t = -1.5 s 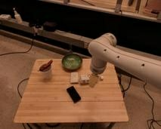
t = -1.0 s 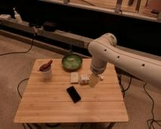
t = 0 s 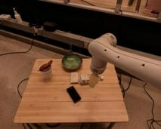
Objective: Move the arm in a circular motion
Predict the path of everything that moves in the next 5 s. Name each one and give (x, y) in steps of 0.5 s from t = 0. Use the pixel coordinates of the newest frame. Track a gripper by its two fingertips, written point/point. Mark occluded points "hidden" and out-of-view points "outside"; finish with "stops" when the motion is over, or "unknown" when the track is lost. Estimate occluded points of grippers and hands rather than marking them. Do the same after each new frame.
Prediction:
robot's right gripper: (93, 87)/(100, 71) (93, 87)/(100, 71) (101, 86)/(109, 72) (113, 81)/(122, 69) (111, 74)/(118, 62) (100, 69)/(105, 58) (89, 69)/(93, 57) (83, 74)/(85, 61) (80, 83)/(78, 68) (93, 94)/(92, 77) (108, 89)/(110, 74)

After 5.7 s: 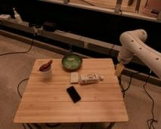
robot's right gripper: (117, 76)/(122, 63) (101, 71)/(105, 59) (89, 72)/(90, 59) (82, 85)/(80, 70) (95, 97)/(94, 81) (114, 91)/(116, 75) (118, 76)/(122, 63) (100, 71)/(103, 59) (85, 75)/(86, 62) (86, 91)/(85, 75) (104, 92)/(106, 76)

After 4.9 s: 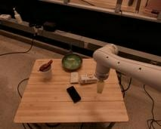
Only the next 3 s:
robot's right gripper: (101, 93)/(101, 77) (116, 83)/(120, 69) (114, 69)/(121, 58) (96, 67)/(101, 55) (84, 74)/(86, 60) (85, 84)/(82, 69) (100, 95)/(98, 78)

